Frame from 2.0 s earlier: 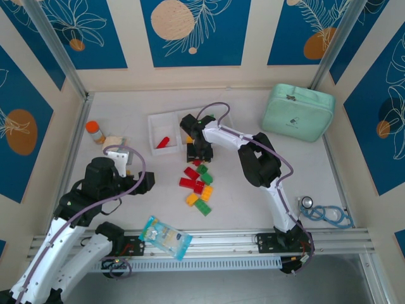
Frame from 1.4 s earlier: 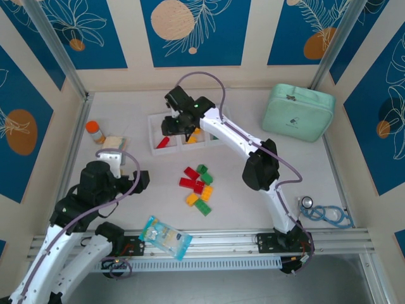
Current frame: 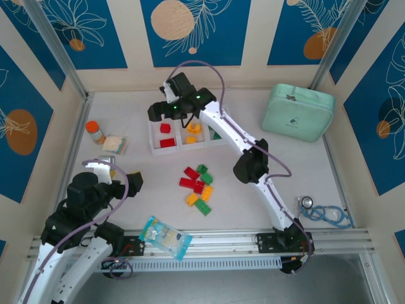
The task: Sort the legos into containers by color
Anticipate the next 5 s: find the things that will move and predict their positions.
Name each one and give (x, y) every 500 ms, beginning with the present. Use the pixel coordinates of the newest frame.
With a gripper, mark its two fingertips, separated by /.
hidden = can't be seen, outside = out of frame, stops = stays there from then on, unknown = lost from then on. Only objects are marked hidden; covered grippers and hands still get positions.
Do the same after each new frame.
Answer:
small green brick: (202, 169) (202, 169) (202, 169) (204, 168) (206, 167) (207, 166) (206, 164) hidden hidden (220, 118) hidden
robot's left gripper: (115, 170)/(139, 171) (132, 171)/(153, 175) stops
robot's right gripper: (152, 117)/(170, 115) (175, 134)/(194, 124) (197, 172)/(212, 162) (200, 172)/(211, 165) (204, 167)/(214, 162) (206, 170)/(213, 167) (201, 153)/(207, 151) (212, 119)/(218, 118) (214, 121)/(221, 119) (209, 123)/(226, 114) (205, 126)/(229, 124)

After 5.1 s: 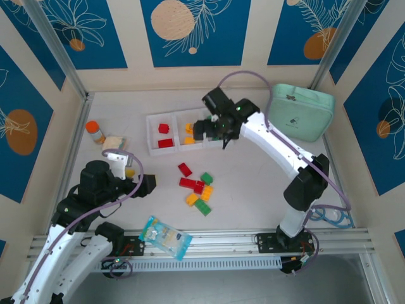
small green brick: (206, 179) hidden hidden hidden hidden hidden hidden (216, 123) (218, 124) (219, 125) hidden
robot's right gripper: (201, 135)/(225, 134) (200, 174)/(221, 172) (197, 178)/(216, 181) (201, 179)/(216, 183) (206, 179)/(216, 182) (204, 164)/(214, 164) (210, 125)/(220, 127) (209, 119)/(218, 122) (204, 119)/(219, 124) (199, 113)/(218, 119) (198, 155)/(219, 156)

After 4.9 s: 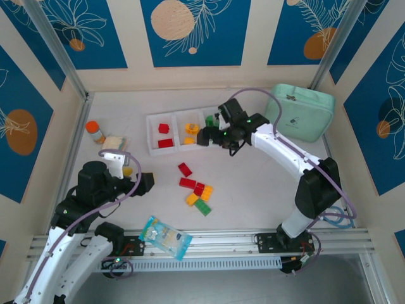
long red brick: (185, 169) (185, 169) (185, 169) (185, 169) (181, 165) (172, 156) (167, 144) (165, 131) stops
robot's right gripper: (201, 143)/(222, 145) (184, 172)/(204, 168) (179, 176)/(196, 168) (181, 174)/(194, 167) (182, 174)/(188, 170) (175, 166)/(180, 163) (162, 133)/(168, 131) (160, 130)/(166, 130) (156, 126)/(167, 127) (151, 128)/(170, 128) (169, 135)/(189, 127)

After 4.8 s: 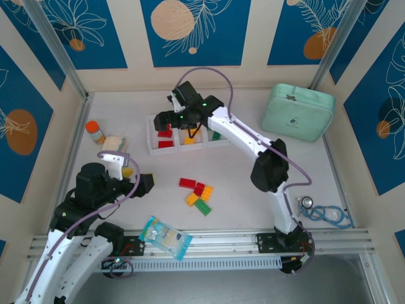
long red brick: (187, 183) (187, 183) (187, 183) hidden hidden hidden hidden (163, 122) (163, 123) (160, 132) (159, 134)
robot's right gripper: (160, 127)/(180, 124) (180, 169)/(192, 151) (182, 184)/(188, 165) (187, 188)/(193, 172) (189, 186)/(194, 173) (189, 185)/(192, 178) (181, 167)/(184, 162) (160, 127)/(165, 126) (159, 129)/(163, 129) (153, 126)/(164, 128) (161, 124)/(179, 127)

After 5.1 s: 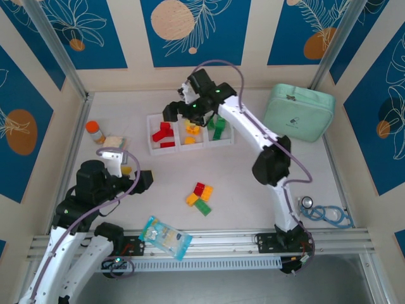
robot's right gripper: (166, 122)/(185, 124) (200, 162)/(221, 166) (197, 171)/(216, 177) (189, 178)/(207, 182) (185, 180)/(202, 183) (170, 171)/(186, 172) (180, 175)/(200, 173) (188, 184)/(205, 180) (193, 188)/(206, 184) (196, 189)/(205, 186) (195, 182)/(201, 180)

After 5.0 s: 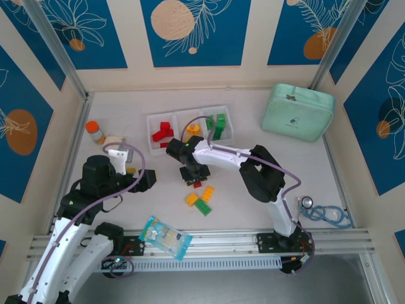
small red brick: (196, 182) (173, 143) (159, 138) (159, 141) stops
long yellow brick: (208, 194) (208, 194) (208, 194) (208, 194) (208, 194) (208, 194) (208, 194) (207, 193) (207, 190) (206, 187) (199, 144)
robot's right gripper: (195, 182)/(201, 180) (172, 142)/(178, 143) (158, 137)/(164, 138) (158, 137)/(164, 138) (152, 138)/(166, 140) (161, 133)/(183, 134) (205, 175)/(226, 181) (202, 189)/(217, 194) (207, 190)/(214, 193) (206, 182)/(212, 183) (197, 140)/(202, 140)

